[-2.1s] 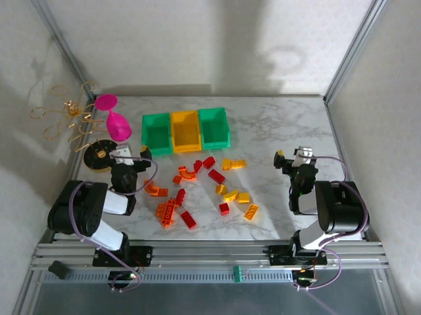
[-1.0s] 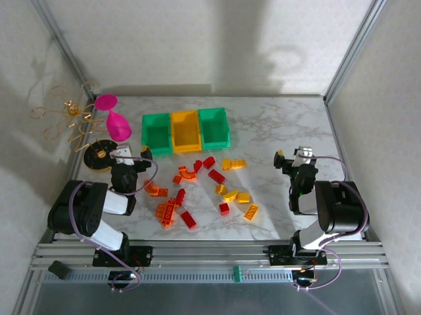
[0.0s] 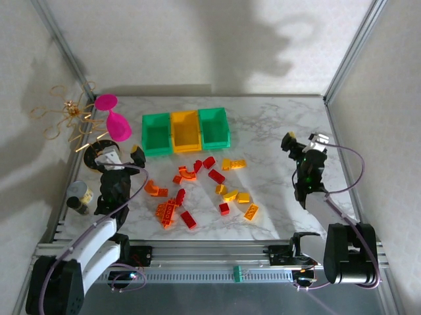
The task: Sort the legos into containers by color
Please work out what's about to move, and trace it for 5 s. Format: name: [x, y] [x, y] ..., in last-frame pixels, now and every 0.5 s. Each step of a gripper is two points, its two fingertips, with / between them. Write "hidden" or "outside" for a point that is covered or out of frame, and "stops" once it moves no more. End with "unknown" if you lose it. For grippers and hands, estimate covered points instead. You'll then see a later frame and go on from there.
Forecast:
robot's left gripper: [110, 153]/[134, 146] [117, 160]/[133, 146] [153, 171]/[173, 163] [168, 169]/[188, 165] [174, 166]/[191, 164] [174, 167]/[188, 165] [174, 170]/[185, 168] [178, 169]/[185, 168] [170, 156]/[177, 155] [149, 126]/[155, 124] [146, 124]/[152, 123]
robot's right gripper: [291, 134]/[313, 142] [275, 149]/[293, 159] [249, 163]/[269, 169] [226, 176]/[246, 178] [225, 173]/[245, 175] [226, 172]/[246, 174] [226, 173]/[246, 175] [225, 174]/[246, 176] [223, 170]/[243, 172] [218, 164]/[238, 166] [218, 164]/[238, 166]

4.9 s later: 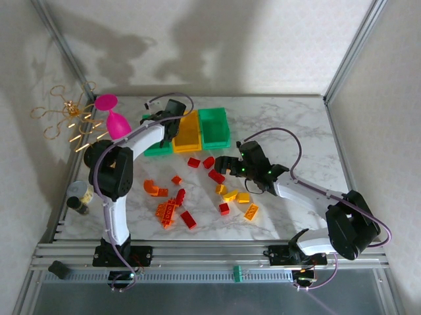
robot's left gripper: [145, 124]/[151, 123] [146, 123]/[157, 122] [161, 142]/[176, 139] [168, 176]/[184, 172] [171, 183]/[187, 178] [176, 180]/[187, 177] [178, 178]/[185, 177] [169, 156]/[175, 154] [154, 129]/[160, 126] [152, 127]/[162, 122] [154, 140]/[167, 134]
robot's right gripper: [218, 163]/[237, 165] [217, 162]/[237, 163] [216, 170]/[237, 170] [215, 183]/[235, 182] [214, 182]/[234, 182] [214, 183]/[234, 183] [214, 183]/[234, 183] [211, 175]/[231, 175] [206, 168]/[226, 167] [207, 165]/[227, 164] [210, 172]/[231, 171]

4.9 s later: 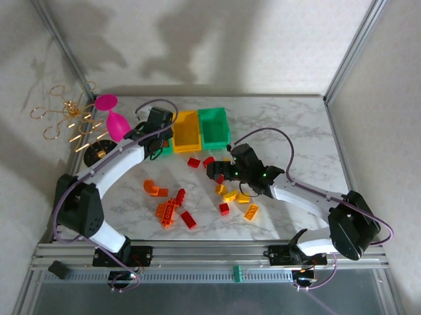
orange arch lego: [151, 188] [151, 188] hidden hidden hidden hidden hidden hidden hidden [159, 129] [159, 129]
robot's left gripper: [151, 133]/[164, 127] [149, 169]/[164, 161] [143, 189]/[162, 179] [145, 191]/[159, 183] [149, 188]/[156, 184] [148, 172]/[156, 167] [153, 138]/[160, 133] [152, 128]/[161, 124] [152, 129]/[165, 124] [154, 173]/[171, 165] [149, 197]/[166, 187]
robot's right gripper: [210, 168]/[230, 168] [206, 184]/[226, 182] [202, 190]/[222, 186] [202, 190]/[222, 186] [200, 189]/[220, 185] [200, 183]/[220, 180] [203, 170]/[224, 169] [206, 167]/[226, 166] [208, 167]/[229, 165] [208, 186]/[228, 182] [208, 189]/[228, 185]

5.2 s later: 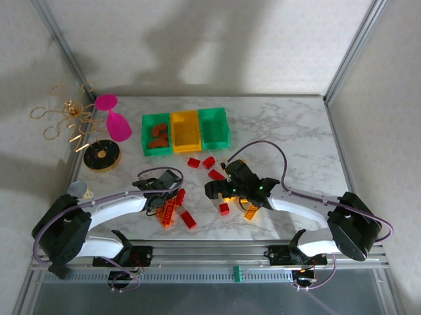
robot's left gripper: [151, 198]/[168, 188] [154, 195]/[168, 187] [157, 191]/[165, 187] [165, 170]/[170, 167] [157, 137]/[163, 135] [156, 120]/[164, 117] [152, 129]/[166, 123] [154, 180]/[170, 176] [162, 210]/[179, 206] [156, 221]/[175, 216] [161, 221]/[175, 217]
robot's right gripper: [208, 188]/[228, 184] [209, 188]/[230, 184] [210, 188]/[230, 184] [208, 183]/[229, 179] [204, 174]/[225, 171] [201, 168]/[222, 166] [202, 170]/[223, 168] [211, 188]/[232, 186] [214, 194]/[234, 192] stops

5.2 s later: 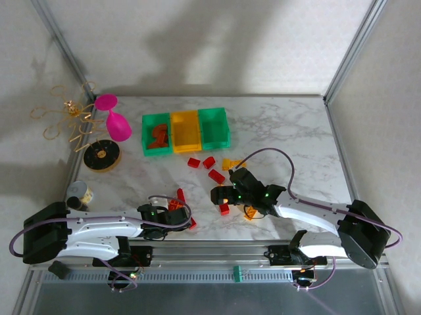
long orange lego: [171, 213] [171, 202] hidden hidden [155, 136] [155, 136] [155, 136] [155, 136] hidden [155, 136] hidden
robot's left gripper: [162, 221]/[174, 217] [162, 213]/[174, 209] [151, 158]/[162, 152] [152, 134]/[164, 127] [150, 148]/[166, 141] [153, 196]/[171, 192] [156, 210]/[167, 208] [163, 196]/[170, 194] [157, 144]/[163, 142] [154, 128]/[165, 124] [155, 140]/[170, 135]
robot's right gripper: [214, 195]/[235, 194] [213, 193]/[234, 191] [213, 175]/[234, 175] [214, 172]/[234, 172] [212, 173]/[232, 172] [213, 189]/[233, 188] [212, 190]/[232, 189] [211, 188]/[231, 187] [208, 168]/[229, 169] [211, 166]/[231, 167] [199, 170]/[220, 164]

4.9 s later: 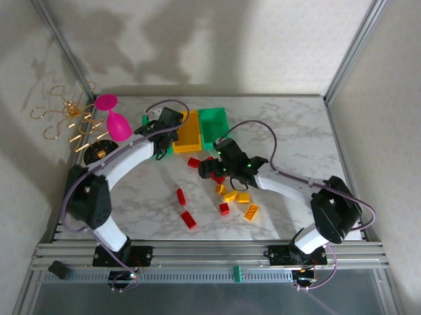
small red lego: [193, 163] [193, 163] [193, 163] hidden hidden hidden [179, 133] [179, 133] hidden hidden hidden
robot's left gripper: [154, 135]/[168, 131] [146, 171]/[163, 163] [144, 185]/[164, 174] [144, 187]/[164, 175] [144, 184]/[165, 172] [147, 180]/[168, 169] [154, 183]/[175, 174] [168, 194]/[185, 190] [175, 197]/[185, 195] [181, 187]/[185, 186] [186, 138]/[190, 137]
robot's right gripper: [202, 168]/[224, 165] [192, 166]/[208, 159] [188, 163]/[200, 155] [189, 164]/[197, 158] [188, 157]/[193, 154] [180, 124]/[190, 121] [190, 137]/[203, 133] [208, 165]/[227, 162] [213, 174]/[233, 173] [214, 170]/[235, 169] [227, 157]/[248, 160]

